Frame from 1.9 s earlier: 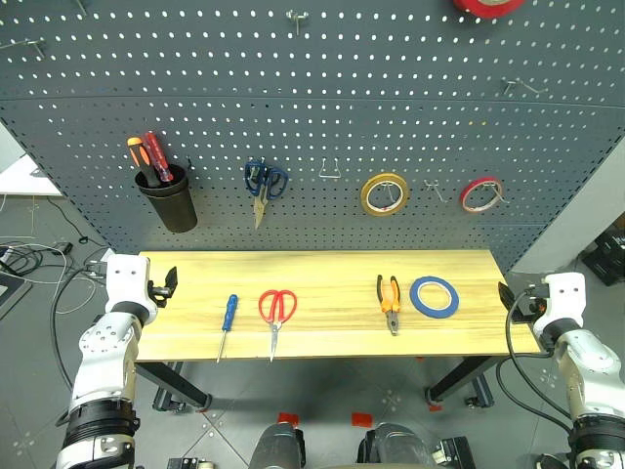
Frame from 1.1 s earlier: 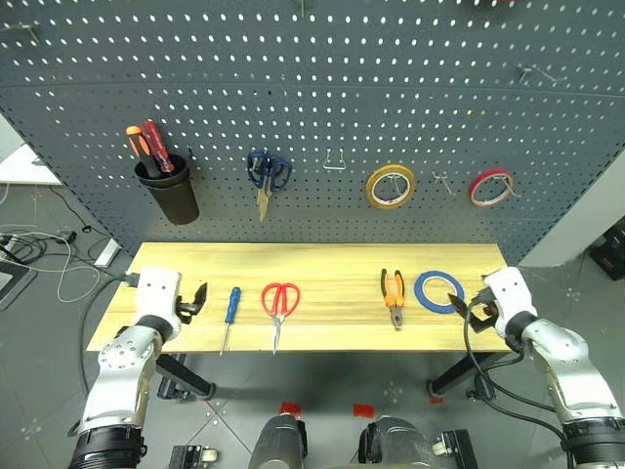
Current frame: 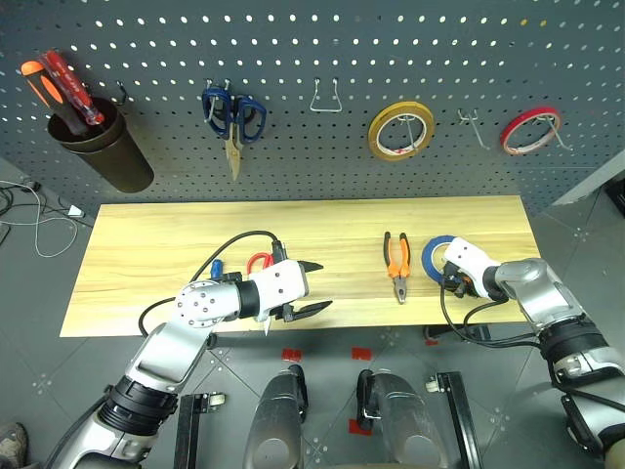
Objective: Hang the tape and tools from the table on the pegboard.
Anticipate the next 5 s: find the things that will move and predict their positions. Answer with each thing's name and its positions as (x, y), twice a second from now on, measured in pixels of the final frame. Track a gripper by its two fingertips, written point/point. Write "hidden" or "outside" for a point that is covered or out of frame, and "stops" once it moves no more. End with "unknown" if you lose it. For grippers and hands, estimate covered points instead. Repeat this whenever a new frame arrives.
blue tape roll: (447, 259) (478, 219) (479, 133) (451, 146) (455, 146) (452, 144) (457, 144) (461, 145) (453, 145) (459, 147) (464, 148)
orange-handled pliers: (397, 266) (390, 263) (391, 264) (390, 263) (392, 264) (386, 263) (389, 263) (393, 263) (349, 166) (302, 55) (307, 31)
left gripper: (333, 301)/(324, 267) (347, 276)/(330, 243) (352, 255)/(333, 223) (311, 295)/(299, 263) (282, 338)/(279, 302) (288, 337)/(285, 301) (292, 331)/(287, 297) (297, 325)/(290, 292) (271, 281)/(250, 257) (263, 238)/(233, 218) (275, 227)/(245, 206)
right gripper: (442, 279)/(451, 274) (450, 241)/(457, 236) (452, 159)/(459, 152) (398, 248)/(433, 231) (384, 276)/(410, 273) (382, 274)/(396, 273) (386, 274)/(397, 273) (389, 275)/(398, 273) (347, 194)/(357, 191) (297, 91)/(311, 87) (295, 60)/(321, 51)

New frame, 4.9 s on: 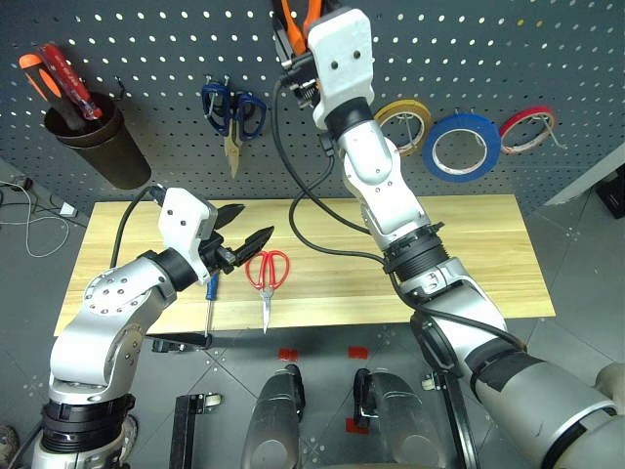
blue tape roll: (462, 148) (472, 148) (473, 147) (475, 147) (476, 148) (471, 146) (466, 146) (467, 146) (471, 146) (460, 143) (462, 143)
orange-handled pliers: (302, 27) (326, 47) (330, 62) (333, 78) (336, 81) (330, 81) (330, 81) (325, 81) (327, 81) (315, 81) (319, 81)
red-handled scissors: (267, 282) (270, 280) (271, 280) (271, 280) (274, 279) (275, 275) (233, 231) (223, 146) (239, 139) (220, 137) (222, 135)
blue screwdriver: (211, 294) (215, 291) (216, 289) (217, 288) (219, 287) (216, 289) (215, 289) (212, 292) (213, 292) (207, 295) (201, 281)
left gripper: (274, 227)/(245, 205) (276, 227)/(246, 207) (282, 264)/(248, 251) (287, 300)/(250, 294) (279, 297)/(262, 296) (273, 293)/(265, 291) (229, 251)/(222, 250) (219, 171)/(212, 170) (239, 162)/(232, 161) (251, 269)/(201, 266) (228, 266)/(196, 265)
right gripper: (293, 59)/(311, 54) (305, 66)/(362, 41) (304, 158)/(349, 130) (304, 249)/(336, 220) (324, 297)/(344, 262) (347, 290)/(366, 250) (358, 243)/(390, 201) (353, 203)/(393, 165) (316, 204)/(356, 160) (301, 253)/(332, 210) (294, 262)/(323, 217)

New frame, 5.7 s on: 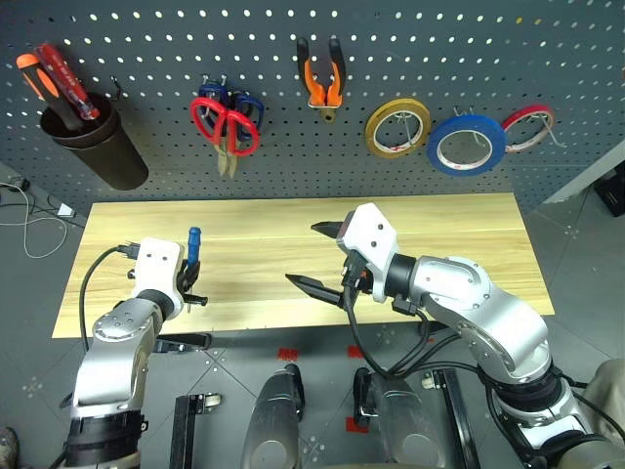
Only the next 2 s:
blue tape roll: (466, 145) (471, 148) (468, 149) (463, 153) (460, 160)
orange-handled pliers: (323, 80) (333, 81) (330, 84) (328, 88) (330, 100)
red-handled scissors: (225, 133) (233, 130) (233, 134) (232, 137) (237, 146)
blue screwdriver: (192, 262) (99, 136) (48, 70) (67, 104) (85, 129)
left gripper: (195, 263)/(188, 263) (109, 152)/(101, 153) (89, 96)/(64, 99) (147, 154)/(98, 156) (193, 209)/(135, 210)
right gripper: (285, 275)/(311, 227) (292, 214)/(332, 175) (292, 210)/(334, 172) (296, 222)/(336, 182) (318, 239)/(355, 207)

